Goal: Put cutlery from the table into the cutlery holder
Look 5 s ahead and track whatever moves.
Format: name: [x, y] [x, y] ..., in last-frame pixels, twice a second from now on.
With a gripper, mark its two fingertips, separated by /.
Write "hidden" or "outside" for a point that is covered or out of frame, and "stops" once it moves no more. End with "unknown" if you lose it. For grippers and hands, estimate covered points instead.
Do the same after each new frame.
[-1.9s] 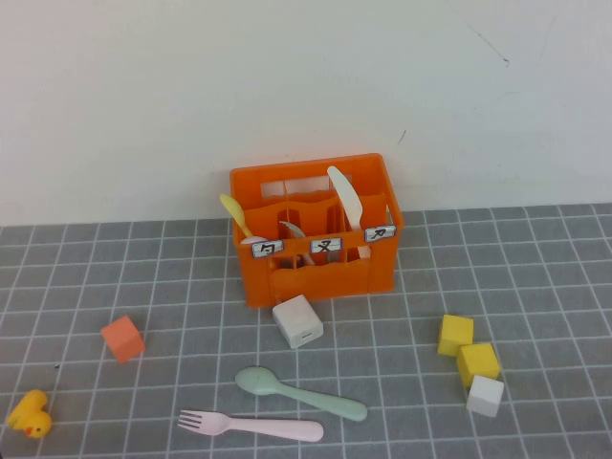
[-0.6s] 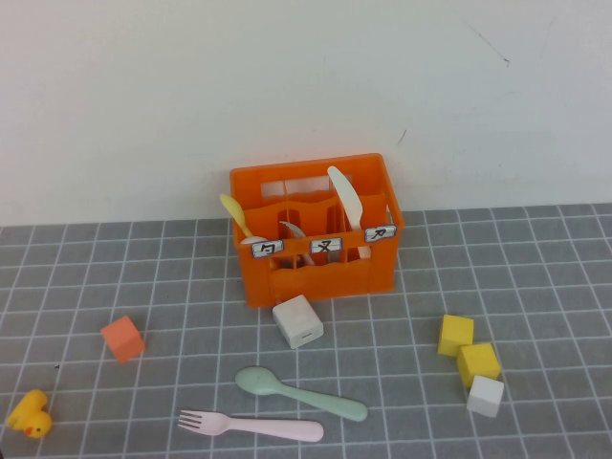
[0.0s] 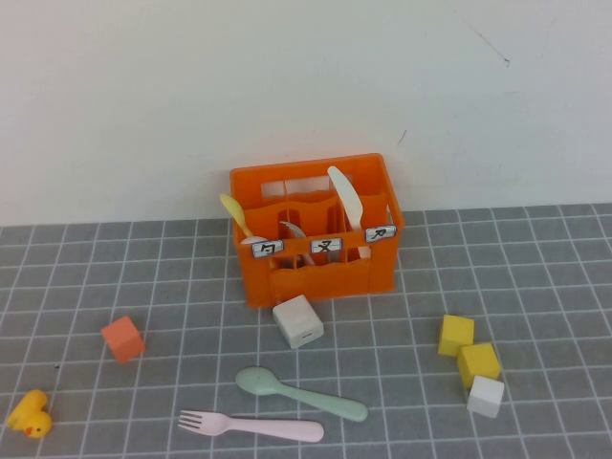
pink plastic fork: [251, 426] [251, 426] [251, 426] [251, 426] [251, 426] [251, 426] [251, 426] [257, 395] [268, 344] [279, 294] [270, 144]
robot's left gripper: outside outside outside [123, 400]/[123, 400] [219, 389]/[220, 391] [231, 385]/[239, 429] [248, 389]/[255, 429] [250, 422]/[256, 444] [255, 431]/[259, 441] [275, 285]/[283, 294] [236, 112]/[248, 113]

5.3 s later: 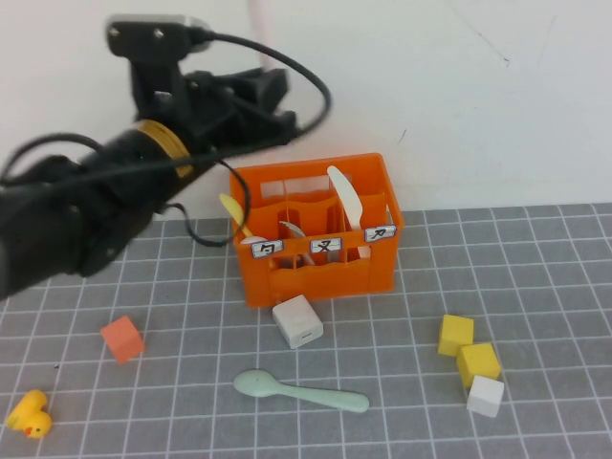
pink plastic fork: [265, 54] [320, 133] [313, 153] [332, 200] hidden hidden [321, 242] stops
robot's left gripper: [280, 81]/[290, 81] [320, 137]/[329, 139] [312, 154]/[321, 156] [306, 158]/[328, 165] [307, 133]/[313, 137] [356, 251]/[356, 251] [94, 226]/[94, 226] [157, 335]/[157, 335] [111, 403]/[111, 403] [106, 401]/[106, 401] [108, 397]/[108, 397]
robot's right gripper: outside outside outside outside outside outside outside [453, 380]/[453, 380] [315, 408]/[316, 383] [321, 419]/[320, 386] [339, 414]/[339, 397]

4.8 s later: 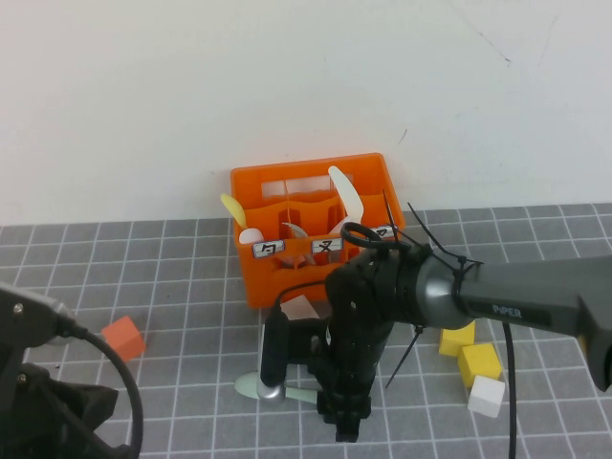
mint green plastic spoon: [301, 394] [292, 379] [274, 352] [224, 232] [207, 123] [230, 142] hidden hidden hidden [276, 221] [276, 221]
robot's left gripper: [107, 401]/[107, 401] [111, 392]/[111, 392] [111, 391]/[111, 391] [111, 393]/[111, 393] [110, 395]/[110, 395] [110, 396]/[110, 396] [109, 398]/[109, 398] [108, 399]/[108, 399] [31, 374]/[31, 374] outside outside
robot's right gripper: [336, 419]/[335, 387] [338, 412]/[338, 396] [311, 372]/[315, 355] [260, 263]/[268, 246] [232, 169]/[245, 156] [243, 182]/[257, 171] [245, 200]/[271, 184] [240, 143]/[258, 128] [257, 171]/[258, 170] [485, 307]/[485, 306] outside

